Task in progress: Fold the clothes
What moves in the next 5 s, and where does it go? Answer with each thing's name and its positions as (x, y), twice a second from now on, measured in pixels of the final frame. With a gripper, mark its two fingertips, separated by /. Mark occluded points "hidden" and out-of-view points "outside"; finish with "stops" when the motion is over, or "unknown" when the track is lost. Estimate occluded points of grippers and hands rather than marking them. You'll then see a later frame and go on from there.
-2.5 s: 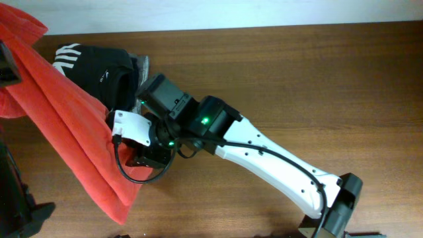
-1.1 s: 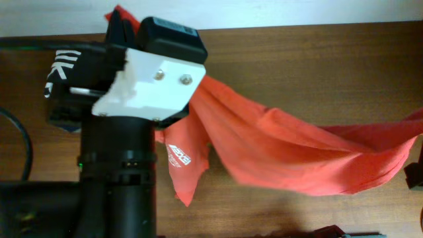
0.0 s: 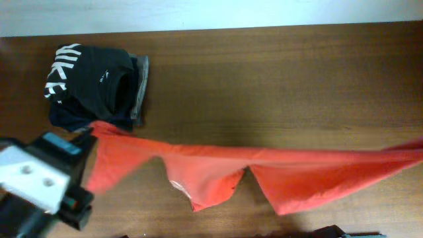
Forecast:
red T-shirt: (248, 169) (271, 162) (248, 118) (254, 108) (276, 107) (254, 132) (252, 137) (251, 139) (256, 138) (267, 137) (274, 136)
robot's left gripper: (105, 140)/(105, 140) (141, 90)/(141, 90) (168, 25)/(168, 25) (176, 28)/(176, 28) (144, 50)/(144, 50) (152, 12)/(152, 12) (146, 15)/(178, 25) (96, 14)/(125, 21) (94, 29)/(134, 38) (92, 30)/(136, 39) (105, 38)/(151, 50)
robot's right gripper: outside (378, 102)/(379, 102) (337, 32)/(337, 32) (340, 32)/(340, 32) outside (385, 42)/(385, 42) (337, 40)/(371, 46) (361, 59)/(362, 59) (317, 84)/(317, 84) (335, 93)/(335, 94) (364, 96)/(372, 100)

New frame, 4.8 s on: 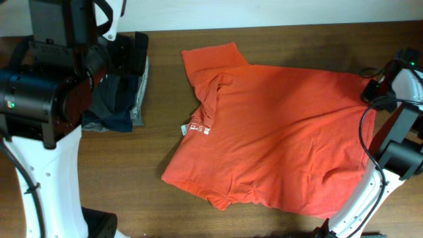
red T-shirt: (274, 136) (274, 136) (274, 135) (270, 134) (266, 133) (263, 130) (260, 125) stops
robot's left gripper: (89, 33)/(141, 44) (170, 69)/(186, 75) (198, 93)/(210, 94) (203, 98)/(203, 98) (155, 63)/(173, 63) (147, 56)/(161, 56) (114, 27)/(148, 32) (110, 105)/(142, 109) (106, 147)/(140, 151) (160, 173)/(177, 173) (170, 164)/(174, 164)
robot's right gripper: (367, 105)/(370, 107) (357, 48)/(367, 54) (335, 57)/(347, 61) (336, 58)/(348, 62) (329, 75)/(342, 80) (323, 122)/(323, 122) (317, 106)/(317, 106) (339, 59)/(348, 65) (365, 85)/(385, 93) (312, 124)/(328, 129) (228, 155)/(228, 155)

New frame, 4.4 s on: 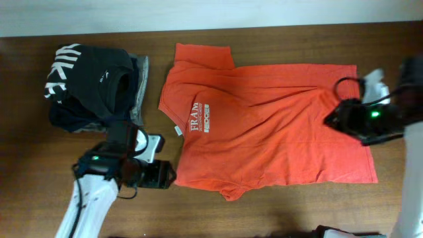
robot's left gripper: (153, 174)/(174, 175) (171, 165)/(175, 165) (166, 162)/(177, 162) (178, 141)/(189, 140) (188, 135)/(196, 131) (175, 129)/(175, 129) (156, 117)/(156, 117) (150, 129)/(164, 121) (183, 127)/(183, 127) (177, 118)/(177, 118) (140, 73)/(140, 73)
robot's right gripper: (327, 120)/(344, 128) (238, 144)/(238, 144) (239, 174)/(239, 174) (246, 174)/(246, 174) (246, 174)/(246, 174) (246, 174)/(246, 174) (246, 174)/(246, 174) (239, 171)/(249, 174) (261, 156)/(274, 157) stops

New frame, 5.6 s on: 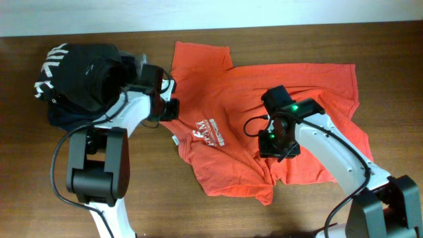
red T-shirt: (262, 123) (256, 124) (256, 124) (256, 124) (256, 124) (256, 124) (255, 128) (255, 128) (255, 128) (254, 123) (251, 110)
robot's left gripper: (174, 114)/(174, 114) (159, 80)/(159, 80) (131, 42)/(150, 44) (104, 111)/(131, 114) (171, 192)/(188, 193) (187, 186)/(192, 185) (162, 183)/(162, 183) (163, 183)/(163, 183) (163, 183)/(163, 183) (164, 175)/(164, 175) (171, 144)/(171, 144)
robot's right gripper: (262, 154)/(276, 155) (262, 154)/(276, 155) (296, 121)/(319, 126) (339, 133)/(374, 153) (331, 131)/(365, 150) (326, 131)/(360, 148) (338, 140)/(364, 160) (352, 186)/(362, 206) (352, 197)/(352, 198) (367, 162)/(368, 162) (355, 120)/(355, 120)

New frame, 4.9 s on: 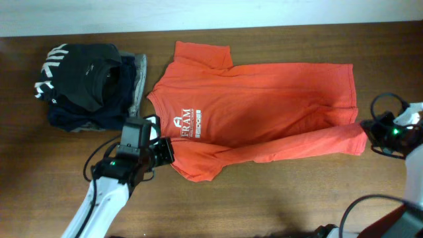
robot's left gripper: (170, 147)/(170, 147) (168, 166)/(187, 161) (178, 169)/(182, 168) (164, 155)/(164, 155) (149, 143)/(149, 143) (154, 168)/(154, 168) (158, 176)/(158, 176) (162, 143)/(162, 143) (161, 122)/(162, 122) (126, 102)/(163, 98) (143, 102)/(178, 101)
robot's right gripper: (361, 123)/(362, 123) (348, 121)/(348, 121) (345, 121)/(345, 121) (347, 124)/(347, 124) (357, 125)/(357, 125) (380, 143)/(380, 143) (390, 149)/(390, 149) (384, 131)/(384, 131) (361, 122)/(362, 123) (369, 97)/(387, 114) (354, 90)/(374, 103)

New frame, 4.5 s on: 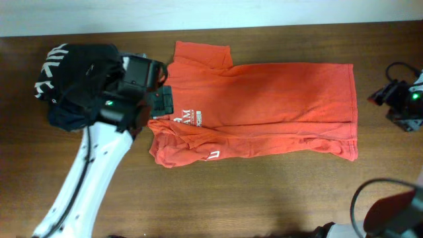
red T-shirt: (251, 108) (251, 108) (251, 108) (251, 108) (251, 108) (251, 108) (252, 109) (252, 109) (251, 120) (250, 127) (250, 127)
robot's left gripper: (126, 102)/(163, 98) (143, 102)/(178, 101) (165, 37)/(192, 38) (171, 60)/(193, 59) (126, 43)/(163, 44) (129, 90)/(166, 91) (146, 155)/(178, 155) (160, 162)/(173, 160) (148, 176)/(148, 176) (137, 168)/(154, 163) (165, 78)/(189, 81)
robot's right gripper: (369, 97)/(387, 114) (354, 90)/(374, 103) (333, 88)/(349, 99) (340, 104)/(347, 108) (363, 133)/(373, 145) (344, 149)/(347, 156) (351, 156)/(351, 156) (351, 156)/(352, 157) (359, 170)/(359, 170) (361, 153)/(369, 166) (330, 100)/(344, 107)

